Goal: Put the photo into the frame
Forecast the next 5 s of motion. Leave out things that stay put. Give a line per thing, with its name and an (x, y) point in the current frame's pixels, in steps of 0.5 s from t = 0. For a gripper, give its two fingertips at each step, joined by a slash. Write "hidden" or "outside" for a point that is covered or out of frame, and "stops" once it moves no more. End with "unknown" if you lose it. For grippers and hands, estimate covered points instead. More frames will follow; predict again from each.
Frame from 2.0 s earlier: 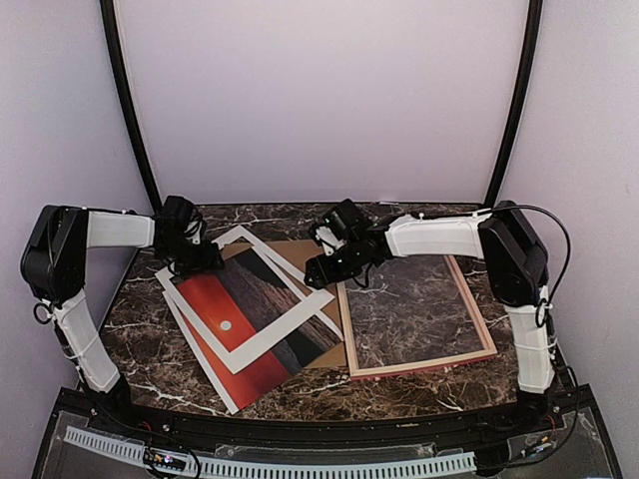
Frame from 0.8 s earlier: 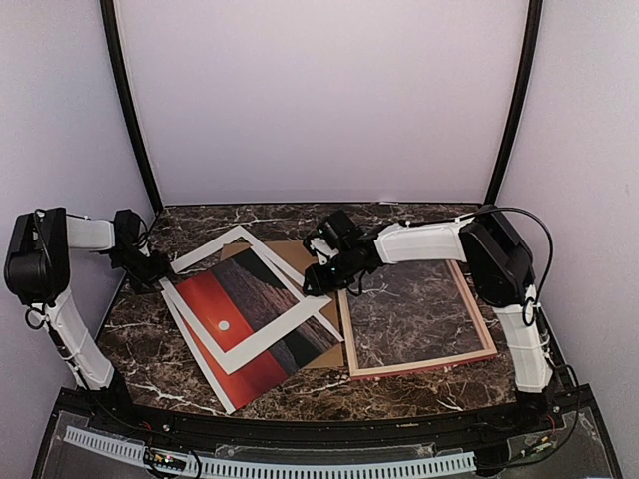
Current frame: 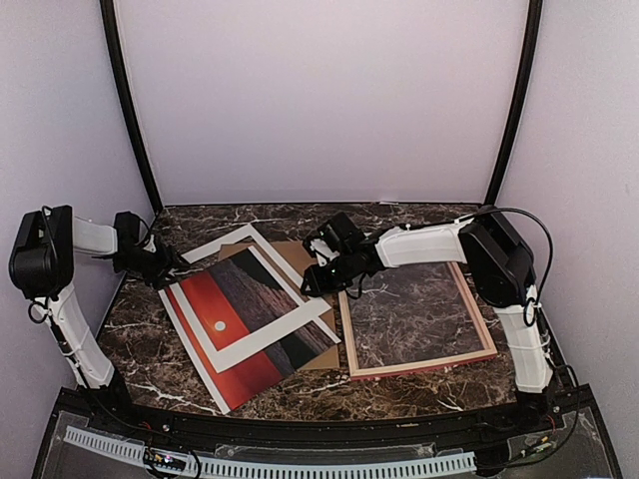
robot's left gripper: (176, 279)/(189, 265) (179, 283)/(191, 269) (182, 308)/(202, 293) (186, 348)/(207, 331) (190, 351)/(210, 334) (199, 339)/(216, 323) (205, 325)/(216, 315) (205, 317)/(212, 313) stops
robot's right gripper: (302, 294)/(315, 291) (300, 297)/(311, 296) (298, 299)/(311, 297) (297, 300)/(311, 299) (296, 303)/(310, 303) (295, 308)/(308, 308) (295, 308)/(308, 309) (294, 307)/(308, 308) (296, 305)/(315, 306) (300, 296)/(320, 298) (297, 298)/(310, 302)

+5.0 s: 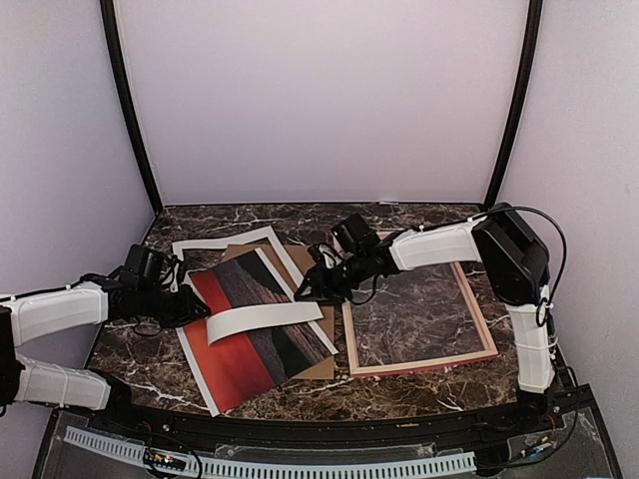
white mat border: (243, 278) (241, 273) (237, 265) (273, 268) (335, 278) (406, 287) (411, 290) (409, 291) stops
robot's left gripper: (206, 313)/(210, 311) (205, 316)/(209, 314) (195, 319)/(206, 314) (179, 290)/(203, 282) (188, 276)/(215, 267) (193, 275)/(220, 268) stops
robot's right gripper: (297, 298)/(310, 302) (297, 290)/(302, 292) (289, 273)/(289, 273) (314, 270)/(314, 270) (420, 268)/(420, 268) (472, 291)/(472, 291) (473, 301)/(473, 301) (468, 305)/(468, 305) (468, 307)/(470, 307) (463, 310)/(476, 310) (457, 308)/(485, 308)

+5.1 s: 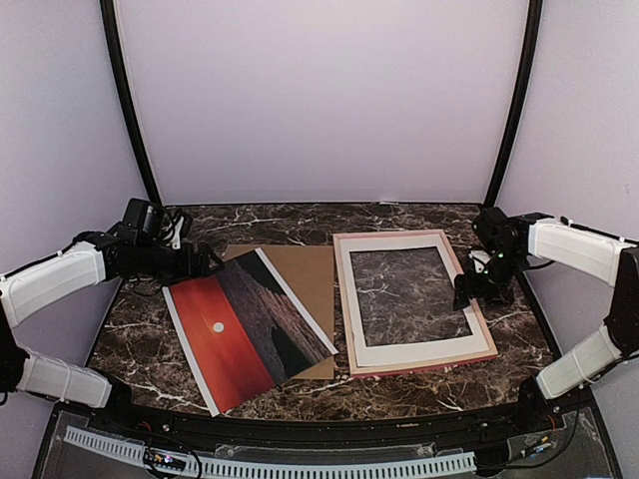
red sunset photo: (242, 321) (242, 321) (242, 321) (242, 321) (242, 321) (242, 321) (245, 318) (243, 315) (241, 309) (223, 270) (184, 212)
robot's left gripper: (196, 273)/(223, 266) (193, 269)/(224, 263) (176, 303)/(204, 292) (165, 314)/(191, 295) (167, 336)/(191, 311) (177, 335)/(195, 312) (183, 328)/(198, 306) (188, 311)/(197, 298) (191, 296)/(193, 294) (184, 248)/(184, 248) (151, 169)/(152, 169)
robot's right gripper: (456, 308)/(487, 308) (458, 296)/(487, 298) (379, 272)/(408, 271) (286, 309)/(313, 301) (284, 318)/(310, 312) (281, 318)/(307, 313) (280, 316)/(305, 314) (280, 316)/(305, 314) (280, 317)/(304, 314) (288, 303)/(317, 297) (300, 271)/(331, 267)

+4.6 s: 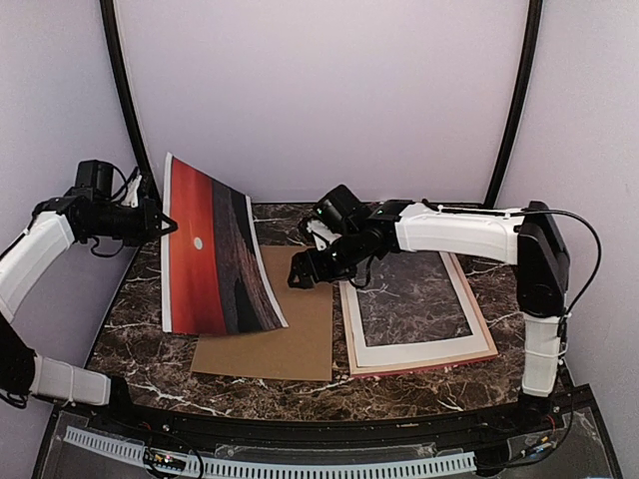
red sunset photo: (217, 255) (171, 194) (225, 270) (266, 292) (279, 297) (283, 299) (305, 296) (364, 292) (402, 291) stops
robot's left gripper: (175, 226)/(175, 226) (159, 164)/(160, 164) (241, 244)/(241, 244) (295, 259)/(295, 258) (303, 255)/(304, 254) (306, 266)/(309, 263) (300, 265)/(315, 248) (275, 214)/(291, 201) (271, 225)/(290, 213) (272, 229)/(291, 218) (271, 232)/(291, 221)
robot's right gripper: (291, 284)/(321, 279) (303, 275)/(333, 270) (304, 268)/(335, 266) (277, 282)/(310, 283) (289, 299)/(311, 296) (302, 301)/(309, 300) (328, 299)/(329, 299) (425, 270)/(425, 270) (444, 285)/(444, 285) (454, 286)/(454, 286) (447, 290)/(448, 290)

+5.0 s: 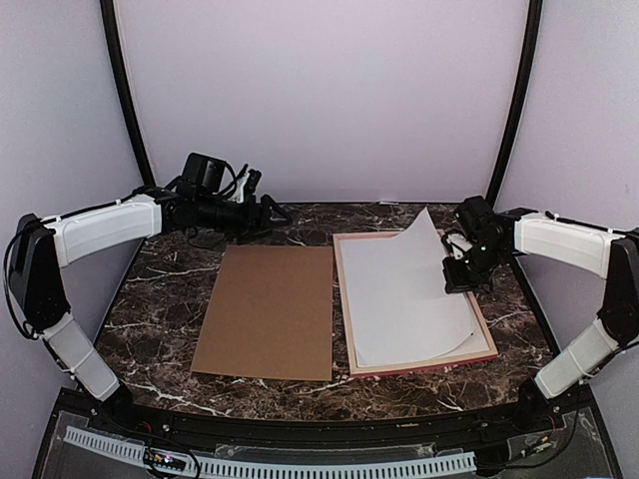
robot's left gripper: (271, 233)/(291, 221) (271, 234)/(291, 223) (269, 237)/(290, 226) (267, 239)/(288, 229) (261, 244)/(285, 236) (256, 249)/(281, 242) (253, 251)/(278, 244) (242, 253)/(270, 247) (206, 272)/(236, 264) (202, 284)/(228, 272) (200, 289)/(227, 276)
robot's right gripper: (447, 290)/(448, 290) (444, 289)/(455, 288) (443, 291)/(465, 290) (449, 292)/(475, 290) (412, 295)/(440, 288) (360, 346)/(384, 331) (354, 353)/(378, 335) (358, 352)/(384, 332) (304, 318)/(334, 306) (307, 319)/(338, 313) (320, 310)/(350, 306)

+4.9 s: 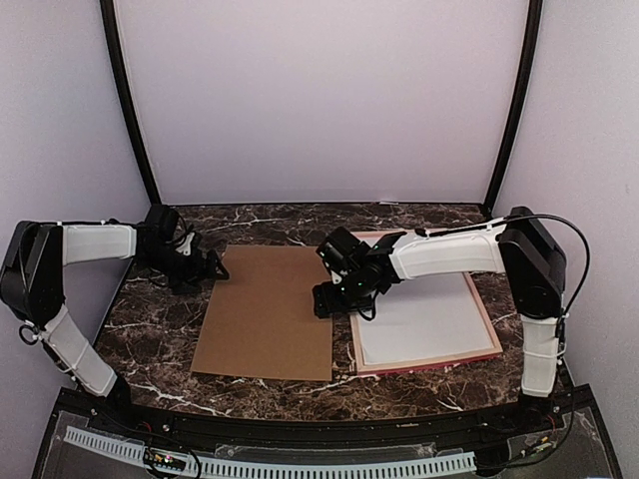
brown backing board: (271, 308) (271, 308) (271, 308) (273, 306) (275, 294) (271, 288) (258, 287) (247, 287) (224, 275) stops
robot's left gripper: (200, 289)/(227, 276) (201, 298)/(228, 286) (209, 303)/(233, 290) (212, 301)/(230, 288) (216, 270)/(226, 258) (216, 261)/(223, 253) (218, 259)/(223, 254) (215, 257)/(215, 257) (196, 238)/(197, 238) (175, 230)/(176, 229) (180, 232)/(182, 231)
robot's right gripper: (317, 311)/(347, 307) (317, 314)/(346, 310) (307, 311)/(335, 311) (309, 310)/(337, 311) (312, 311)/(340, 310) (310, 311)/(335, 310) (298, 319)/(319, 319) (297, 321)/(319, 320) (309, 309)/(336, 309) (320, 310)/(347, 309) (318, 312)/(345, 312)

